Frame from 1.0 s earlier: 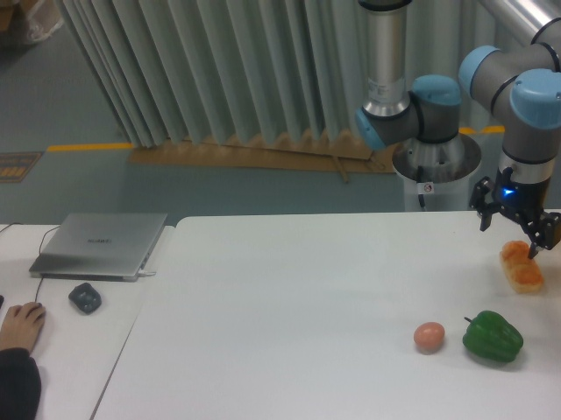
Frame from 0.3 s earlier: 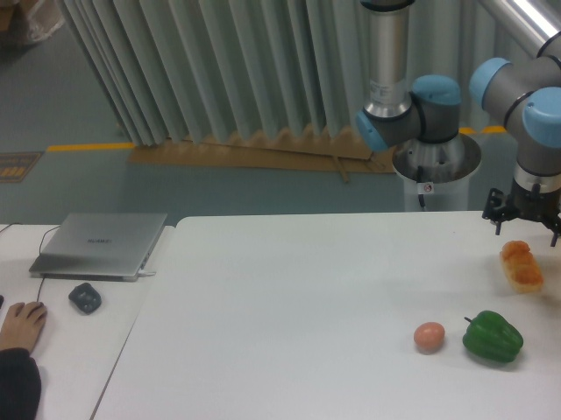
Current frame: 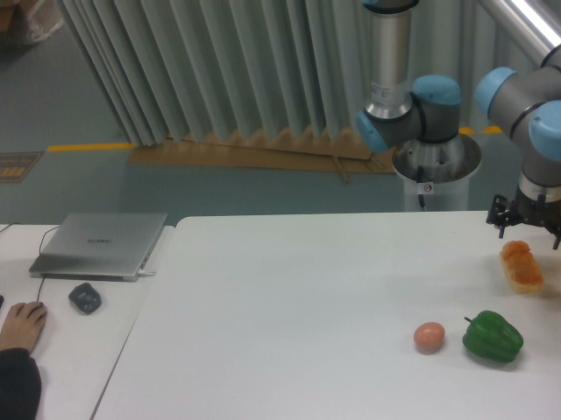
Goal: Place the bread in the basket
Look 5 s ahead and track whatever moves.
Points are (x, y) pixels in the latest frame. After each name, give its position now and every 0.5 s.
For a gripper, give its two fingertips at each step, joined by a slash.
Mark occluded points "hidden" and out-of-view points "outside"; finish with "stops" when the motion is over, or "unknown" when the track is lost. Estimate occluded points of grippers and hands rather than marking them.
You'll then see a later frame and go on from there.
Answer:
golden bread loaf: (522, 267) (522, 267) (522, 267) (522, 267) (527, 259) (536, 246) (545, 233) hidden hidden hidden hidden
gripper: (557, 244)/(505, 234) (549, 261)/(500, 249) (555, 272)/(505, 260) (556, 273)/(507, 261) (535, 272)/(519, 268) (536, 268)/(520, 265) (540, 244)/(524, 238) outside outside outside outside

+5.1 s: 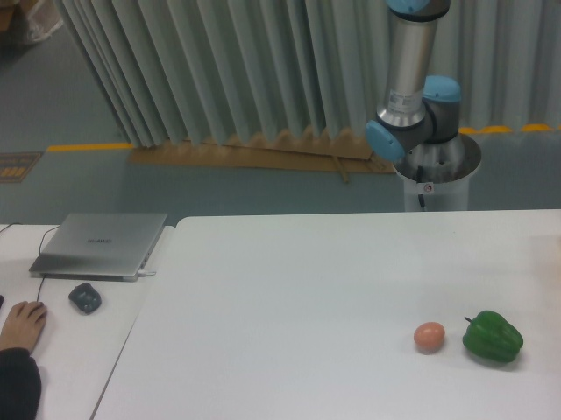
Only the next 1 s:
gripper: outside outside outside/(545, 224)

